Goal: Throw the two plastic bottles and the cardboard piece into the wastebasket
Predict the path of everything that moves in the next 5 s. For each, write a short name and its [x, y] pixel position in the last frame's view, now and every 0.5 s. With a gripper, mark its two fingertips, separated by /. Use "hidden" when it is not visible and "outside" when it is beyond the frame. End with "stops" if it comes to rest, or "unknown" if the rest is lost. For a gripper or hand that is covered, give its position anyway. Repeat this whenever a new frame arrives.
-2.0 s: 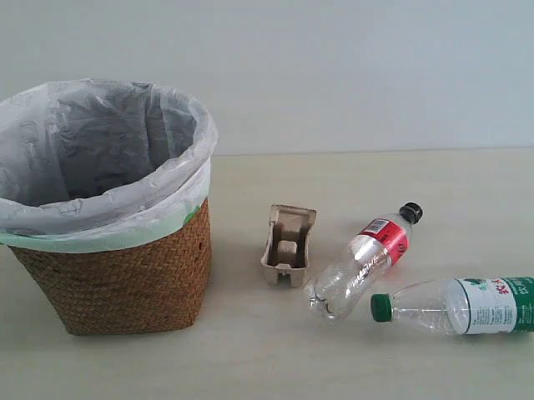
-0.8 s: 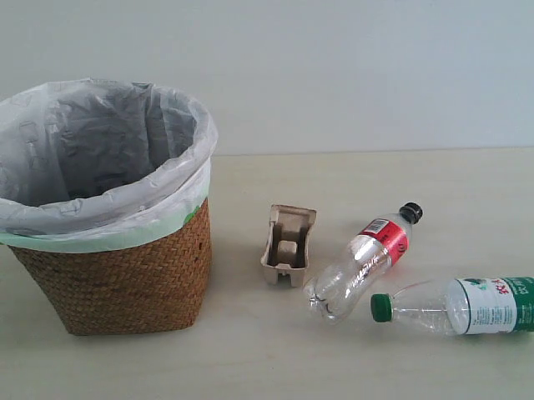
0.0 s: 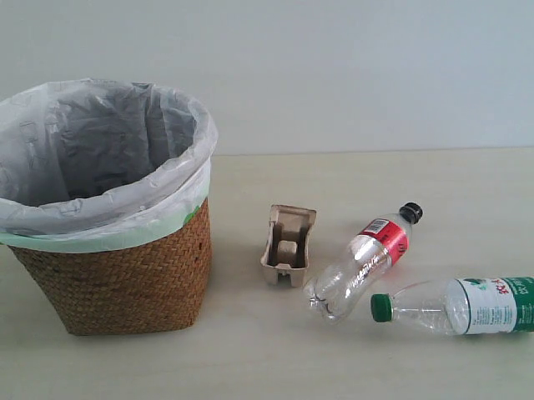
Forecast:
green-label plastic bottle: [466, 306] [466, 306] [466, 306] [466, 306] [466, 306] [457, 308] [462, 266] [438, 175] [347, 107] [390, 104] [293, 63]
red-label plastic bottle: [361, 264] [361, 264] [361, 264] [361, 264] [361, 264] [353, 258] stops
robot's right gripper: outside outside outside outside [524, 306]/[523, 259] [504, 343]/[502, 295] [485, 333]/[490, 292] [428, 204]/[469, 181] [309, 134]/[348, 137] [477, 158]/[531, 141] outside

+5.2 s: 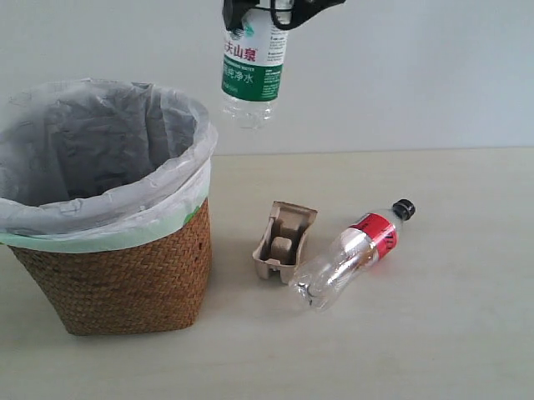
green-label plastic bottle: [255, 46] [114, 88] [102, 210] [118, 212] stops
red-label plastic bottle: [351, 256] [351, 256] [351, 256] [351, 256] [351, 257] [350, 259] [350, 261] [351, 260] [373, 205] [404, 105] [386, 103]
robot's right gripper: [228, 17]/[285, 16] outside outside [371, 34]/[436, 32] [368, 201]/[428, 206] [320, 231]/[372, 253] [316, 258]/[364, 280] [318, 269]/[366, 289] [342, 276]/[375, 283] [358, 105]/[395, 106] [355, 154]/[390, 157]

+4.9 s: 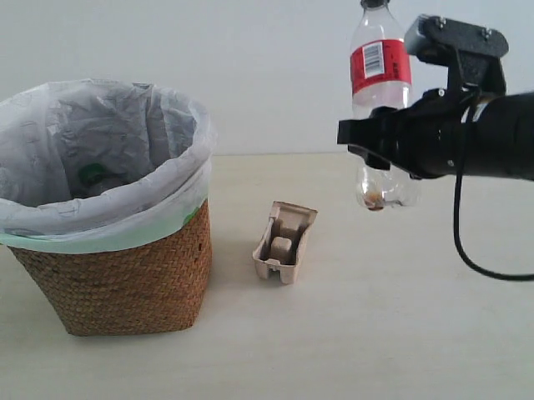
red-label plastic bottle: [382, 105] [385, 90] [339, 48] [455, 108] [257, 158] [59, 209] hidden hidden hidden hidden hidden
molded cardboard piece: [285, 242] [285, 242] [285, 242] [285, 242] [285, 242] [285, 242] [285, 242] [285, 242] [285, 242] [286, 242] [319, 231]
robot's right gripper: [350, 141]/[386, 144] [358, 123]/[394, 129] [285, 77]/[324, 83] [474, 141]/[519, 141] [514, 158]/outside outside [332, 64]/[402, 53] [279, 193]/[334, 201] [255, 224]/[305, 234] [257, 242]/[305, 251] [323, 210]/[348, 212]

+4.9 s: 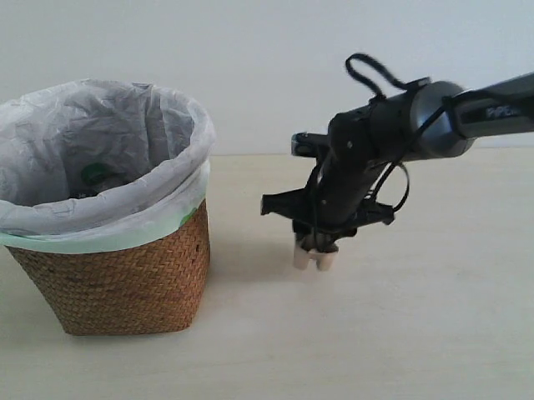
molded cardboard piece: [319, 231] hidden hidden [10, 156] [0, 313] hidden hidden hidden hidden hidden hidden
robot's right gripper: [298, 235]/[321, 237] outside [317, 111]/[342, 120] outside [291, 10]/[356, 14] [299, 20]/[365, 21] [301, 22]/[366, 23] [302, 25]/[368, 25] [305, 31]/[370, 29] [360, 69]/[361, 69] [433, 204]/[434, 204]

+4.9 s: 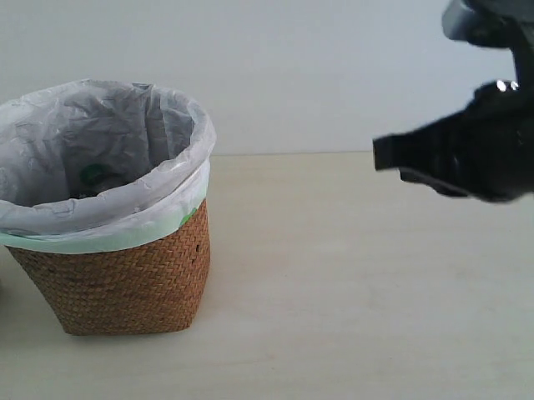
robot's right gripper: [403, 155]/[404, 155] [527, 319]/[528, 319] outside outside outside outside stops

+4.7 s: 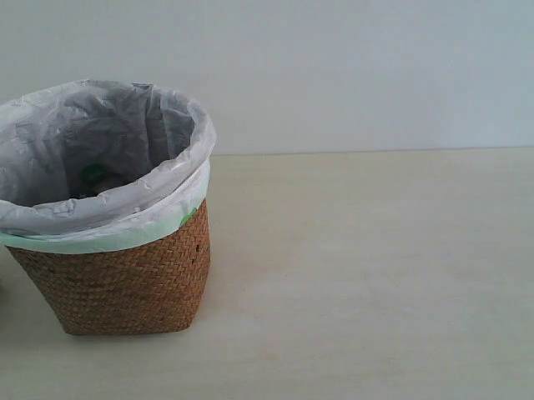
robot's left gripper: outside outside outside outside/[10, 276] outside/[7, 280] outside/[11, 303] outside outside outside outside [364, 90]/[405, 90]

